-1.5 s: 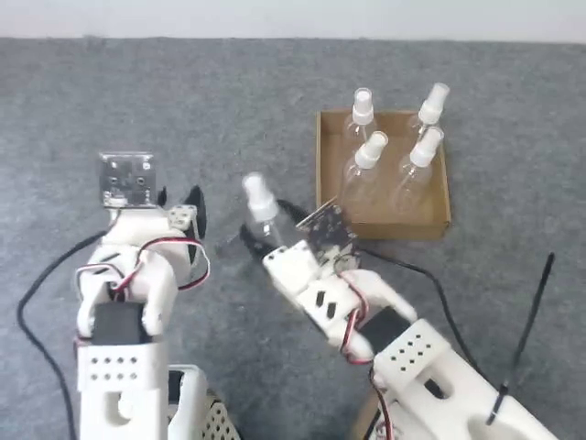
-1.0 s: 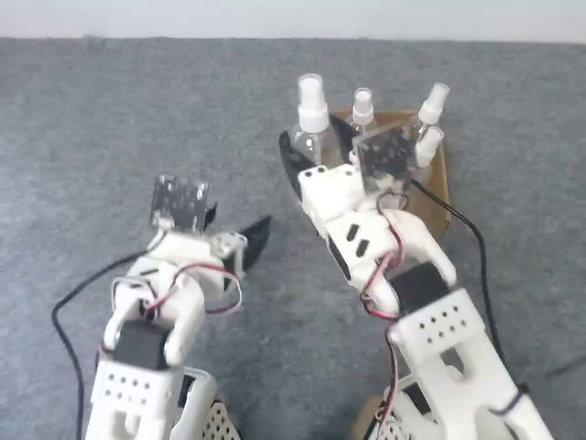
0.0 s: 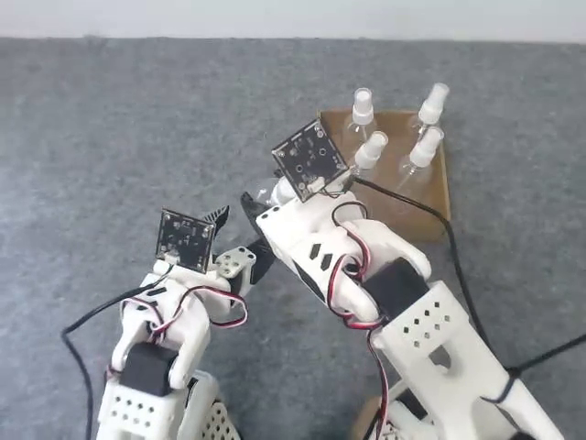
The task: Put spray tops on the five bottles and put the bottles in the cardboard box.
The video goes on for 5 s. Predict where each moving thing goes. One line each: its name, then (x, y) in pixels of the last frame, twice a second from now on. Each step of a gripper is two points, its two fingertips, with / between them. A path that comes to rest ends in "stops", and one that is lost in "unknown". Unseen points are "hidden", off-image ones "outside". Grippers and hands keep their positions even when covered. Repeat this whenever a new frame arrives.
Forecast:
clear plastic bottle: (284, 213) (325, 225) (366, 238) (382, 267) (390, 316) (398, 350) (394, 333) (393, 326) (391, 332) (396, 332) (446, 333)
white spray top with tube: (284, 194) hidden hidden hidden hidden hidden hidden (253, 239) stops
left gripper: (228, 205)/(284, 222) (228, 205)/(284, 222) (228, 205)/(285, 222) (228, 205)/(285, 222) (191, 198)/(247, 204) (131, 188)/(187, 189) (146, 210)/(199, 212) (146, 215)/(198, 214) stops
right gripper: (244, 192)/(280, 171) (301, 195)/(336, 180) (358, 198)/(392, 189) (367, 217)/(397, 207) (323, 236)/(349, 222) (274, 241)/(297, 227) (248, 248)/(273, 231) (299, 266)/(328, 248) (371, 307)/(404, 292) (375, 320)/(411, 306) (447, 319)/(479, 320)

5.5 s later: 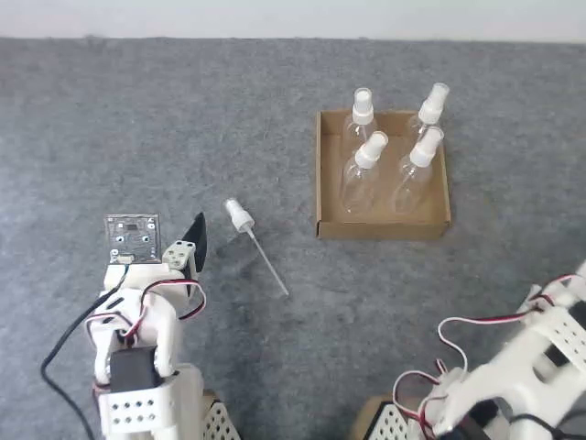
clear plastic bottle: (502, 336) (502, 335) (505, 335) (512, 337) (519, 339) (526, 341) (526, 341) (523, 342) (519, 343) (516, 344) (518, 338)
right gripper: (544, 319)/(568, 339) (537, 313)/(560, 335) (535, 313)/(559, 335) (530, 323)/(556, 332) (525, 332)/(554, 328) (520, 342)/(552, 324) (518, 340)/(550, 322) (509, 330)/(544, 320) (503, 317)/(539, 316) (498, 304)/(536, 312) (496, 302)/(536, 305)

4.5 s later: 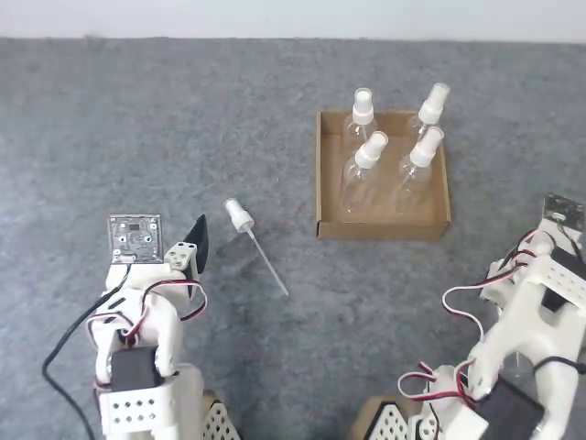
clear plastic bottle: (516, 344) (518, 338) (520, 332) (523, 319) (525, 321) (525, 320) (524, 317) (523, 315) stops
left gripper: (152, 216)/(204, 214) (152, 216)/(204, 214) (152, 216)/(204, 214) (152, 216)/(204, 214) (152, 216)/(204, 214) (152, 216)/(204, 214) (152, 216)/(204, 213) (150, 215)/(202, 211) (148, 213)/(200, 210) (154, 210)/(206, 207) (194, 202)/(240, 203)
right gripper: (498, 304)/(536, 312) (496, 302)/(536, 305) (494, 299)/(536, 298) (495, 290)/(533, 275) (495, 290)/(532, 272) (498, 298)/(529, 273) (491, 302)/(525, 278) (490, 300)/(525, 281) stops

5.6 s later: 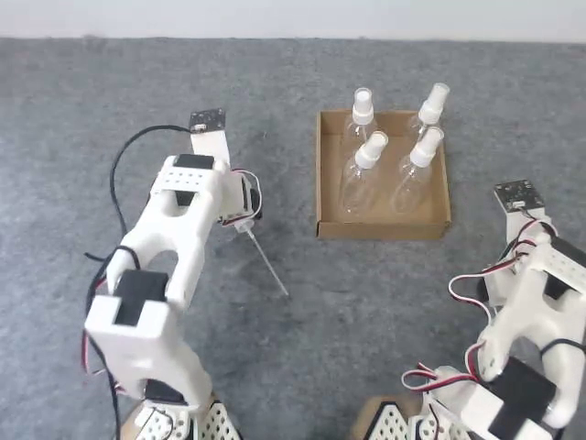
clear plastic bottle: (520, 312) (520, 312) (508, 283) (487, 234) (467, 186) (339, 227) (264, 256) (265, 262) (266, 263) (270, 255) (274, 239)
white spray top with tube: (253, 239) (247, 247) (225, 244) (194, 232) (163, 220) (168, 187) (179, 164) (206, 168) (232, 190) (243, 200) (250, 204)
left gripper: (218, 212)/(257, 213) (229, 211)/(254, 211) (214, 194)/(237, 195) (180, 166)/(205, 166) (146, 137)/(174, 137) (136, 118)/(167, 114) (140, 101)/(171, 95) (174, 105)/(202, 101) (212, 132)/(238, 130) (222, 145)/(247, 143) (225, 150)/(250, 150)
right gripper: (486, 297)/(525, 285) (486, 297)/(525, 285) (478, 271)/(516, 260) (463, 228)/(502, 219) (449, 185)/(488, 177) (318, 233)/(352, 208) (238, 264)/(268, 228) (238, 269)/(266, 230) (240, 272)/(268, 233) (243, 263)/(271, 224) (244, 246)/(273, 204)

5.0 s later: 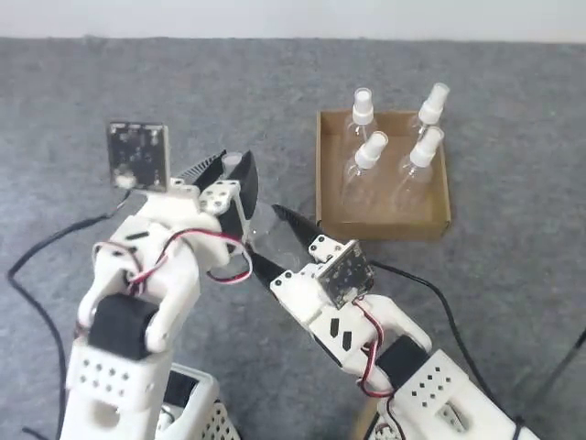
clear plastic bottle: (274, 239) (273, 236) (271, 234) (281, 230) (287, 225) (282, 217) (277, 208) (302, 194) (374, 170) (383, 182) (381, 184)
white spray top with tube: (250, 204) (257, 212) (262, 210) (272, 202) (278, 194) (273, 185) (268, 176) (296, 160) (373, 133) (384, 151) (384, 156)
left gripper: (225, 150)/(250, 150) (237, 161)/(262, 165) (193, 139)/(244, 142) (181, 146)/(230, 149) (176, 156)/(224, 159) (199, 175)/(251, 187) (222, 193)/(279, 214) (235, 205)/(295, 230) stops
right gripper: (244, 246)/(273, 204) (250, 238)/(281, 203) (244, 231)/(281, 202) (255, 224)/(293, 197) (262, 217)/(301, 191) (256, 209)/(298, 185) (251, 201)/(295, 178) (275, 184)/(322, 166) (346, 154)/(394, 144) (358, 170)/(403, 162) (357, 172)/(401, 165)

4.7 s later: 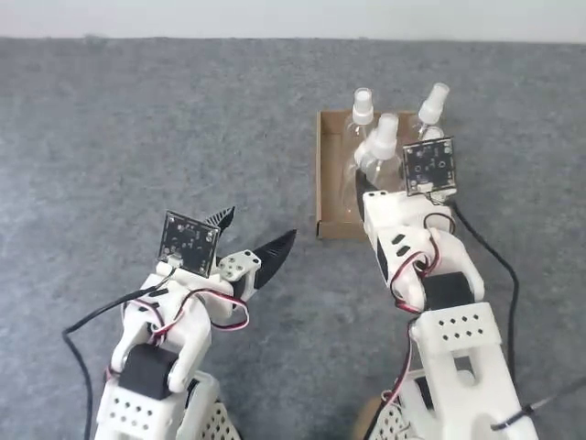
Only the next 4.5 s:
clear plastic bottle: (382, 182) (381, 185) (381, 182) (381, 183) (380, 184) (380, 185) (380, 186) (381, 188) (380, 191) (378, 194)
white spray top with tube: (384, 153) (384, 159) (384, 155) (383, 156) (383, 157) (383, 159) (383, 160) (384, 163) (383, 168) (382, 172)
clear bottle with white spray top: (361, 172) (359, 168) (358, 163) (358, 161) (357, 159) (356, 159) (353, 160) (352, 161) (353, 164) (353, 166)
right gripper: (357, 170)/(402, 162) (356, 173)/(401, 167) (356, 167)/(401, 161) (356, 167)/(400, 162) (356, 168)/(400, 162) (356, 169)/(399, 163) (356, 170)/(400, 165) (357, 172)/(401, 167) (357, 176)/(400, 170) (357, 180)/(399, 174)

